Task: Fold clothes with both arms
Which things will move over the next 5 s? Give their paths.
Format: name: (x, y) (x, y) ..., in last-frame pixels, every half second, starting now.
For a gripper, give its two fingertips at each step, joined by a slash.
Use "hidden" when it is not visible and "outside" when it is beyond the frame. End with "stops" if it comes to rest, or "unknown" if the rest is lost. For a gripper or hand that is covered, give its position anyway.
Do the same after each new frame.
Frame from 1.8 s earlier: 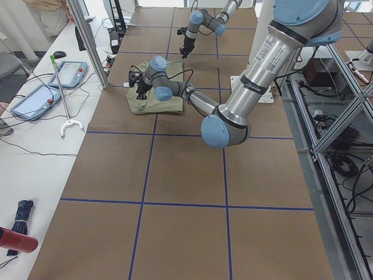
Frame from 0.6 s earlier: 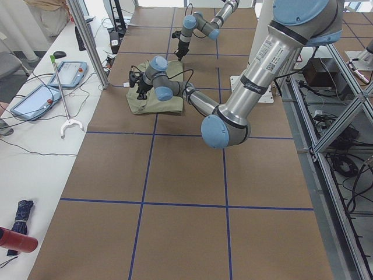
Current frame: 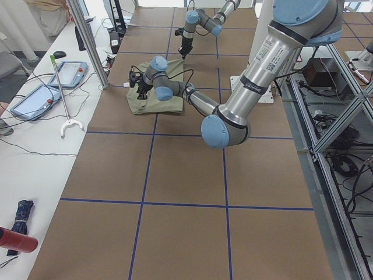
olive green shirt: (157, 88) (171, 83) (184, 78) (192, 75) (194, 75) (195, 75) (196, 75) (196, 75) (196, 75) (193, 76) (183, 80)
robot's left gripper: (139, 99)/(138, 93) (142, 97)/(142, 91) (154, 92)/(153, 86) (170, 88)/(169, 82) (180, 90)/(178, 83) (190, 95)/(187, 88) (191, 102)/(188, 95) (191, 104)/(188, 98) (188, 102)/(187, 100) (180, 104)/(180, 103) (146, 102)/(146, 102)
robot's right gripper: (183, 59)/(183, 59) (193, 55)/(193, 55) (215, 52)/(215, 52) (237, 56)/(238, 54) (224, 55)/(231, 49) (201, 46)/(209, 41) (194, 45)/(202, 40) stops

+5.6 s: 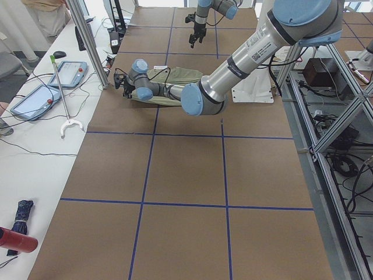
robot's left gripper: (124, 96)/(124, 95) (121, 94)/(120, 93) (130, 95)/(129, 89) (139, 102)/(138, 96) (139, 105)/(139, 99) (139, 106)/(139, 100) (139, 105)/(139, 99) (140, 102)/(140, 96) stops
robot's right gripper: (192, 48)/(200, 44) (189, 57)/(196, 52) (190, 68)/(194, 61) (195, 77)/(195, 69) (197, 81)/(193, 72) (197, 82)/(193, 73) (199, 66)/(195, 57) (196, 67)/(191, 59) (185, 78)/(182, 69) (180, 82)/(177, 72) (175, 68)/(172, 58)

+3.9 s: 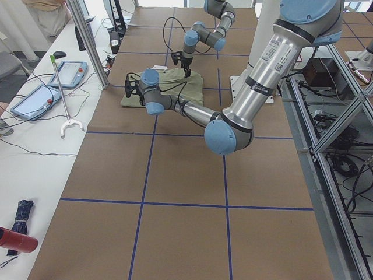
robot's left gripper: (141, 102)/(141, 96) (142, 103)/(141, 97) (142, 102)/(142, 96) (143, 99)/(142, 94) (143, 98)/(142, 93) (143, 98)/(142, 92) (143, 98)/(143, 92) (144, 98)/(144, 92) (145, 98)/(145, 92) (147, 98)/(147, 92) (148, 98)/(147, 92)
robot's right gripper: (186, 77)/(182, 68) (180, 82)/(177, 73) (175, 69)/(172, 60) (175, 63)/(172, 54) (182, 69)/(185, 61) (190, 75)/(197, 69) (194, 77)/(203, 74) (195, 78)/(203, 74) (195, 79)/(202, 75) (197, 78)/(200, 77) (198, 77)/(199, 76)

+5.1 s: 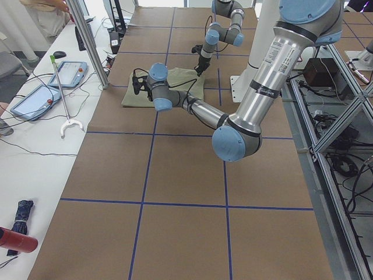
olive green shirt: (166, 88) (166, 88) (166, 88) (166, 88) (166, 88) (166, 88) (168, 87) (174, 86) (181, 84) (179, 85) (177, 86)
robot's left gripper: (149, 97)/(148, 91) (172, 97)/(170, 91) (193, 102)/(190, 96) (202, 105)/(199, 99) (204, 106)/(201, 100) (205, 106)/(203, 101) (206, 102)/(205, 102) (213, 87)/(213, 87) (217, 70)/(217, 70) (194, 69)/(194, 69) (178, 79)/(178, 79)
robot's right gripper: (198, 76)/(199, 76) (199, 74)/(199, 74) (199, 73)/(199, 73) (199, 73)/(199, 73) (198, 73)/(199, 73) (198, 73)/(199, 72) (198, 72)/(199, 72) (206, 65)/(206, 65) (209, 52)/(210, 51) (189, 53)/(189, 53) (175, 61)/(176, 61)

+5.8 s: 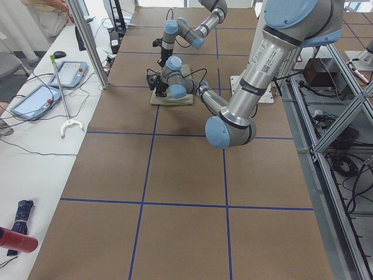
robot's left gripper: (157, 95)/(157, 93) (147, 100)/(146, 93) (147, 103)/(147, 96) (144, 126)/(148, 119) (138, 154)/(143, 145) (138, 168)/(147, 151) (142, 173)/(149, 154) (147, 172)/(154, 153) (155, 179)/(161, 160) (156, 185)/(164, 167) (161, 189)/(168, 170)
robot's right gripper: (164, 71)/(164, 70) (148, 65)/(152, 61) (148, 50)/(153, 45) (155, 25)/(157, 20) (172, 14)/(173, 9) (180, 12)/(181, 7) (183, 13)/(184, 8) (185, 12)/(187, 8) stops

